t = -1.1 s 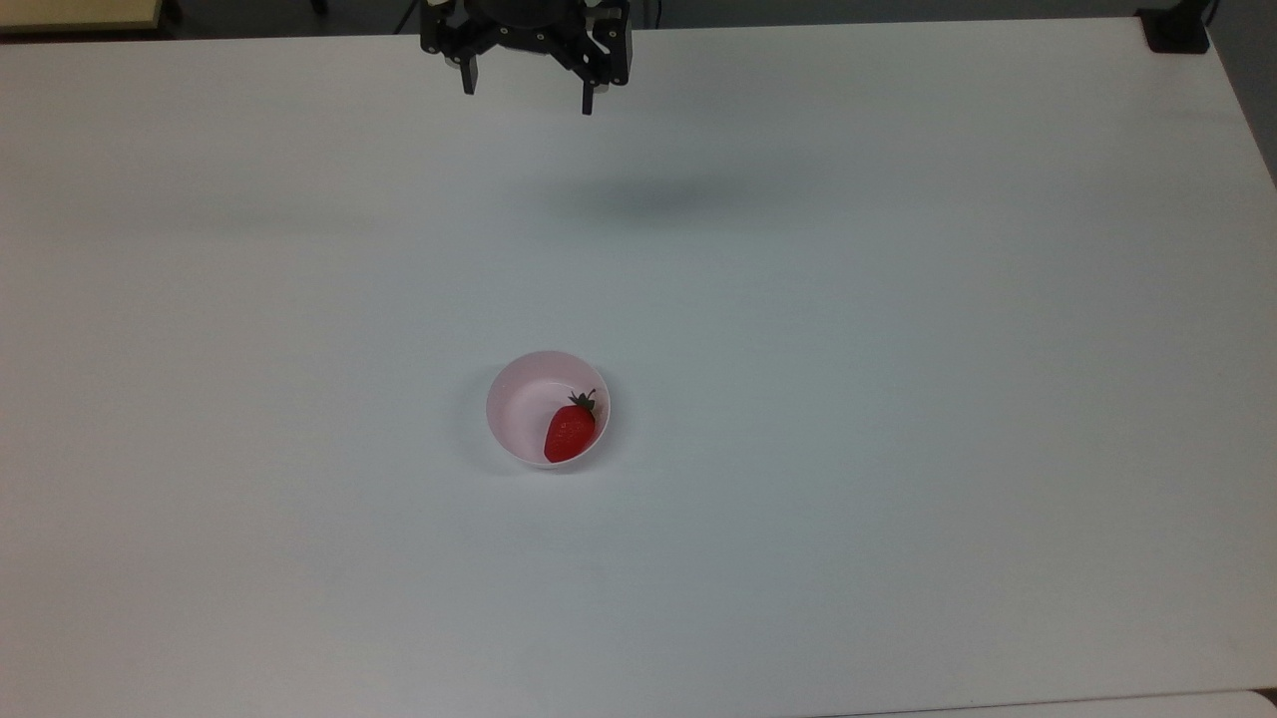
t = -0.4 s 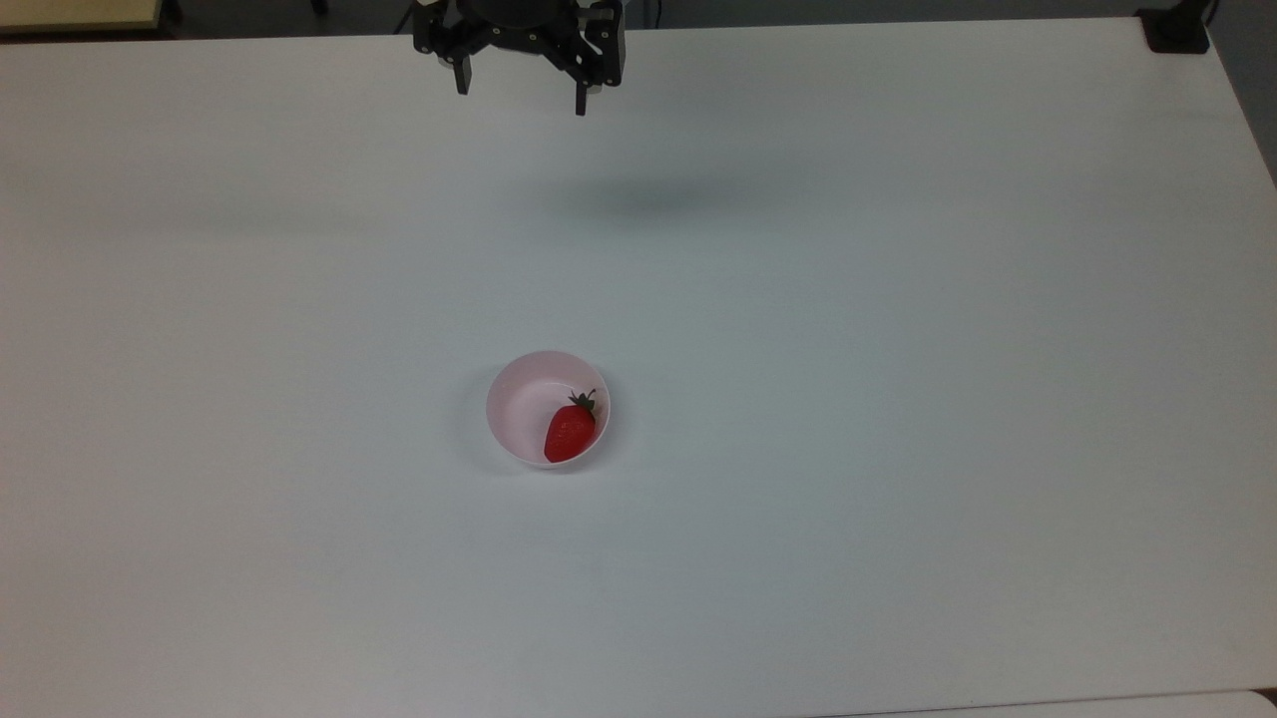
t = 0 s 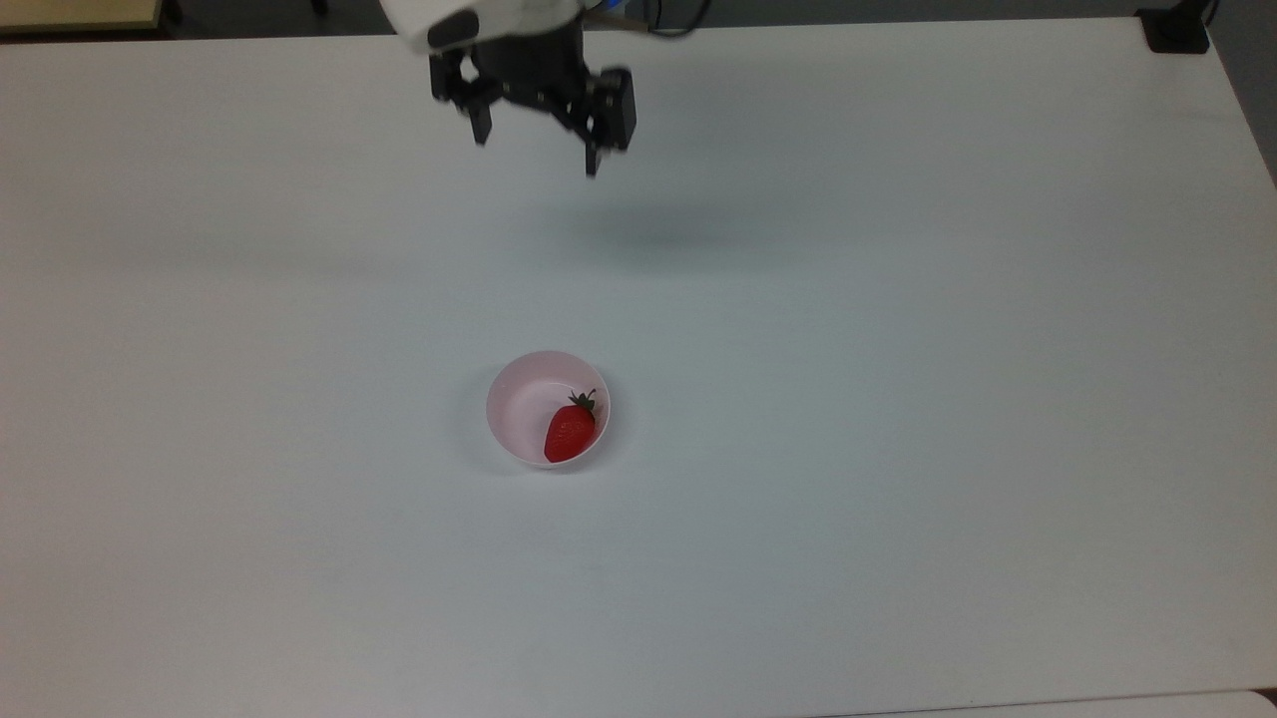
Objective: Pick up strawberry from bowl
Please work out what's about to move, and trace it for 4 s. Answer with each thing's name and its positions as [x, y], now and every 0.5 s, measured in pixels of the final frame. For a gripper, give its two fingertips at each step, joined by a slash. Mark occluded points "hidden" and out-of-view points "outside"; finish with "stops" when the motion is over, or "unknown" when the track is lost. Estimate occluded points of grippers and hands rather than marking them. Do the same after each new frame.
red strawberry: [571, 427] [571, 427] [571, 427] [570, 427] [566, 423] [557, 404] [514, 355] [464, 336] [395, 258]
gripper: [487, 136]/[587, 162] [516, 287]/[586, 334] [519, 369]/[566, 418] [522, 388]/[561, 432] [537, 408]/[572, 450] [541, 411]/[565, 437] [508, 352]/[538, 374] [360, 333]/[390, 346] [278, 336]/[318, 354]

